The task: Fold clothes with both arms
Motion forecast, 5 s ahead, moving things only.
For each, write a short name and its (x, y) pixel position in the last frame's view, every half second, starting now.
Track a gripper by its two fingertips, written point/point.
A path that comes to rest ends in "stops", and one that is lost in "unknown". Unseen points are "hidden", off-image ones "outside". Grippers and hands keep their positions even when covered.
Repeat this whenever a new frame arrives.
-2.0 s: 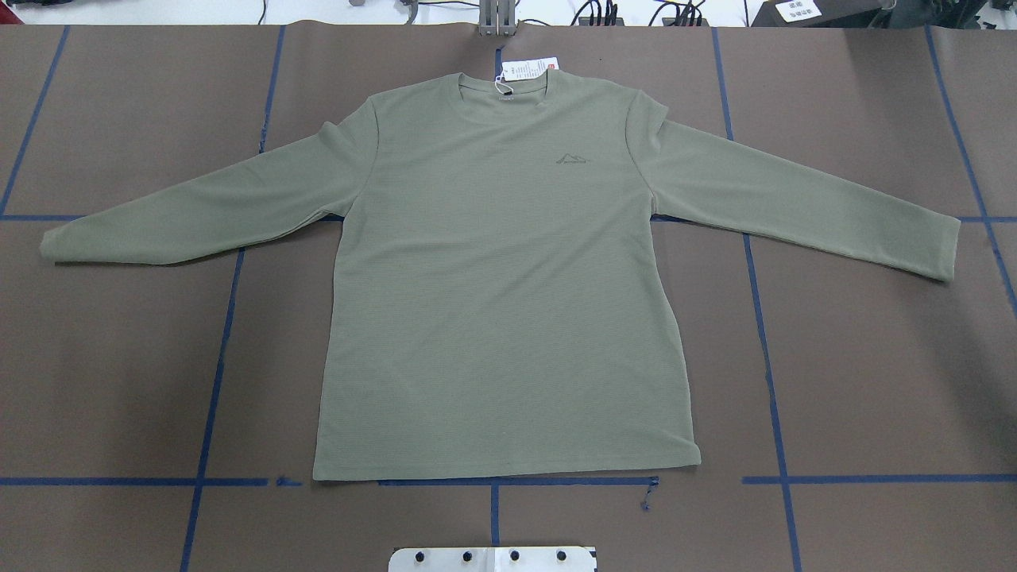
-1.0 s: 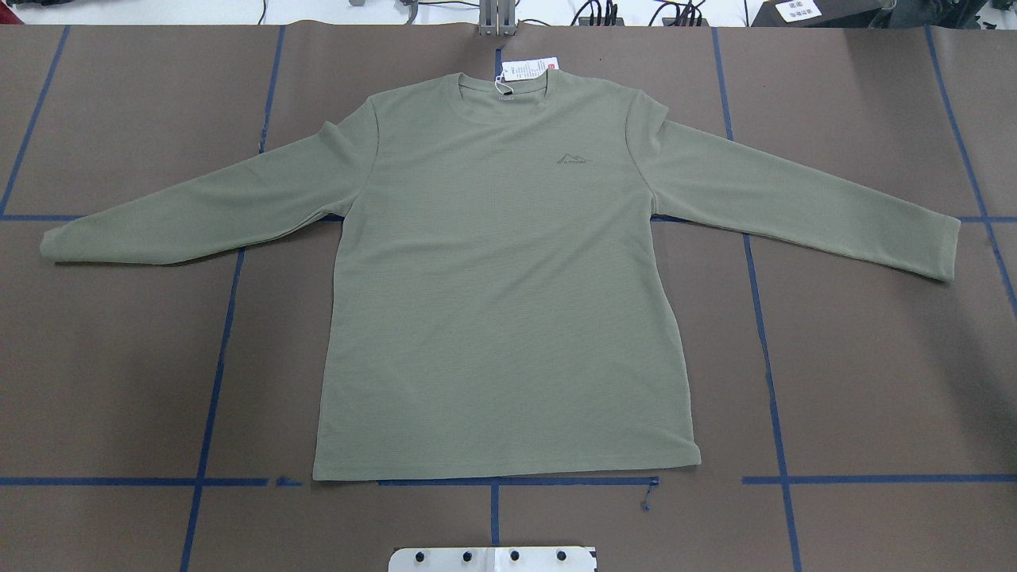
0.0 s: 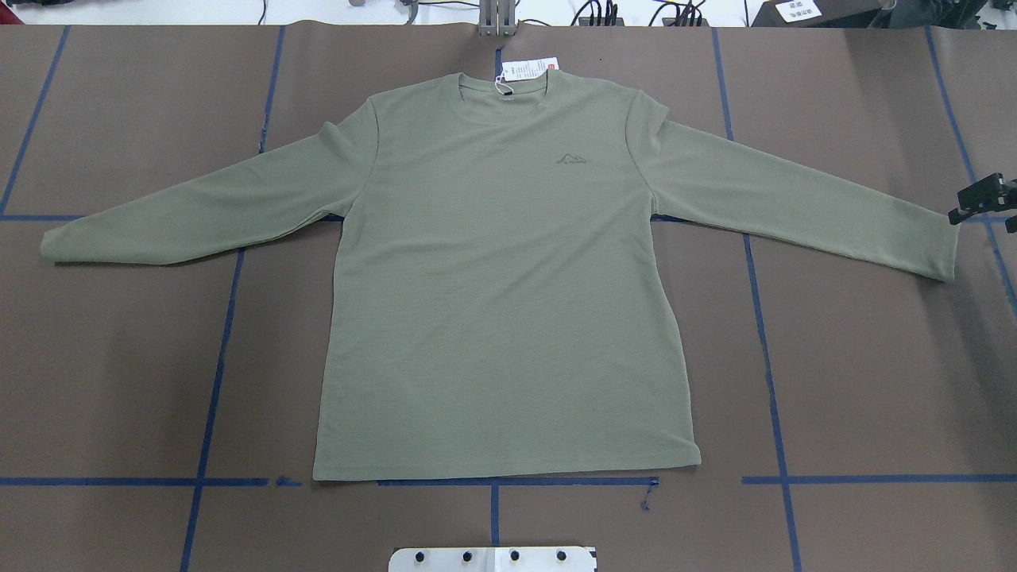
green long-sleeve shirt: (505, 267) (505, 267) (505, 267) (505, 267) (505, 267) (504, 267) (498, 267) (485, 268) (476, 270) (470, 271) (468, 272)
robot's right gripper: (953, 221)/(1006, 228) (924, 217)/(975, 228) (924, 220)/(970, 230) (924, 222)/(962, 230) (937, 224)/(947, 227) (938, 207)/(939, 207) (832, 173)/(834, 174) (655, 142)/(656, 143) (493, 134)/(495, 135) (422, 156)/(424, 156) (385, 158)/(387, 158)

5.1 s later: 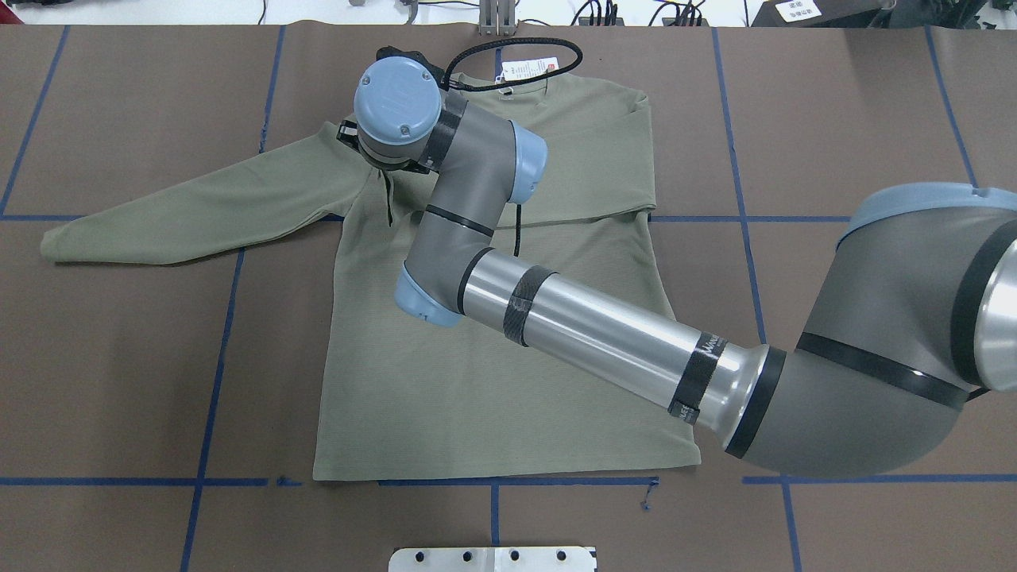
robot's left gripper: outside outside outside outside outside outside/(10, 221) (21, 225)/(63, 228) (27, 228)/(65, 231) (32, 234)/(63, 236) (37, 238)/(64, 240) (45, 240)/(62, 241)
robot's right gripper: (381, 159)/(383, 160) (363, 161)/(365, 162) (353, 162)/(363, 165) (311, 150)/(364, 175) (366, 154)/(421, 186) (508, 153)/(561, 180) (574, 161)/(628, 186) (586, 164)/(639, 188) stops

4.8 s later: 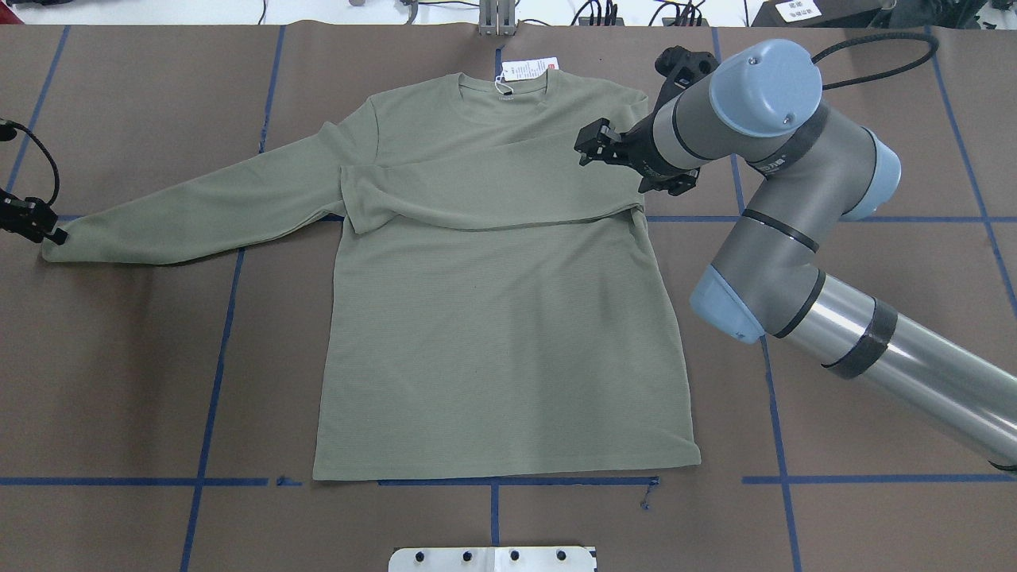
green long-sleeve shirt: (466, 273) (466, 273) (471, 274) (483, 276) (494, 278) stops
robot's left gripper: (42, 240)/(64, 241) (60, 239)/(60, 239) (98, 214)/(98, 214) (240, 165)/(240, 165) (462, 147)/(463, 147) (564, 142)/(564, 142) (608, 172)/(608, 172) (626, 193)/(642, 184) (560, 196)/(598, 176) (432, 220)/(471, 208) (401, 233)/(439, 221)
robot's right gripper: (584, 161)/(638, 186) (589, 165)/(643, 190) (626, 179)/(680, 203) (677, 188)/(732, 211) (703, 194)/(758, 217) (726, 195)/(782, 218) (794, 206)/(850, 223) (801, 209)/(857, 226) (770, 228)/(825, 248) (666, 311)/(719, 335) (640, 378)/(691, 405)

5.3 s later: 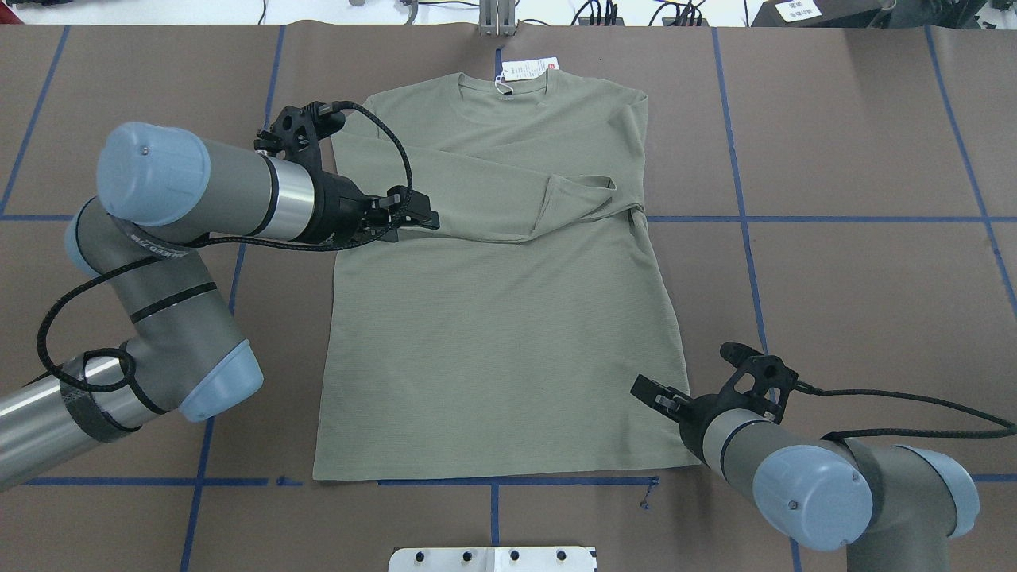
robot's left gripper: (398, 234)/(437, 222) (398, 236)/(437, 224) (398, 238)/(436, 225) (398, 238)/(436, 226) (399, 239)/(437, 226) (390, 247)/(426, 230) (347, 347)/(387, 328) (305, 424)/(347, 406) (307, 450)/(343, 435) (313, 466)/(342, 455) (328, 470)/(328, 470)
robot's right gripper: (645, 388)/(697, 414) (649, 416)/(698, 441) (660, 435)/(705, 457) (668, 450)/(708, 468) (683, 462)/(689, 464) stops

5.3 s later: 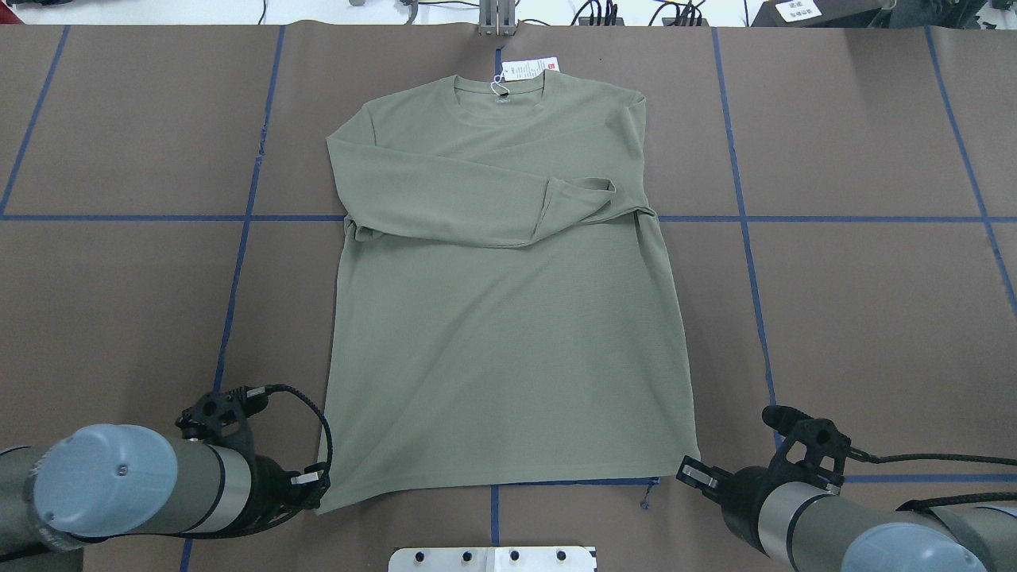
green long-sleeve shirt: (501, 289) (501, 286) (499, 265) (497, 229) (497, 212) (496, 204) stops
robot's left gripper: (317, 497)/(317, 497) (332, 508)/(332, 508) (340, 353)/(341, 353) (315, 234)/(316, 234) (311, 168)/(311, 168) (308, 142)/(308, 142) (303, 143)/(303, 143) (306, 141)/(306, 141) (301, 144)/(311, 138) (303, 135)/(322, 123) (304, 131)/(325, 118)
robot's right gripper: (688, 470)/(690, 471) (707, 469)/(708, 470) (694, 372)/(696, 373) (682, 249)/(684, 250) (670, 157)/(672, 158) (657, 128)/(658, 129) (642, 122)/(644, 123) (640, 128)/(642, 129) (625, 121)/(646, 130) (627, 149)/(659, 166) (647, 228)/(682, 253)

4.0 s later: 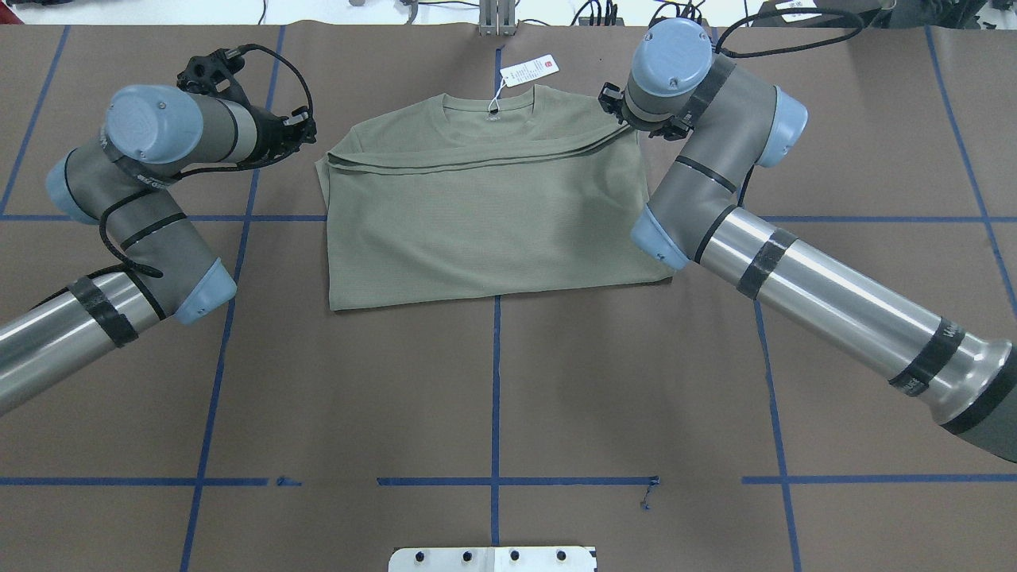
green long-sleeve shirt: (494, 200) (494, 200) (494, 200) (494, 200) (494, 200) (496, 205) (519, 236) (574, 309) (587, 341) (594, 357) (594, 357)
robot's left gripper: (301, 144)/(310, 139) (302, 135)/(322, 124) (304, 131)/(325, 118) (303, 131)/(324, 119) (302, 132)/(323, 120) (302, 132)/(323, 120) (310, 141)/(331, 129) (342, 200)/(362, 185) (380, 281)/(402, 264) (377, 338)/(400, 320) (378, 353)/(402, 336)
robot's right gripper: (626, 122)/(646, 131) (626, 146)/(658, 162) (647, 226)/(681, 252) (649, 248)/(683, 275) (650, 256)/(679, 279) (666, 267)/(667, 268) (684, 332)/(686, 333) (709, 497)/(710, 498) (701, 562)/(718, 570) (693, 442)/(747, 484) (701, 396)/(755, 440)

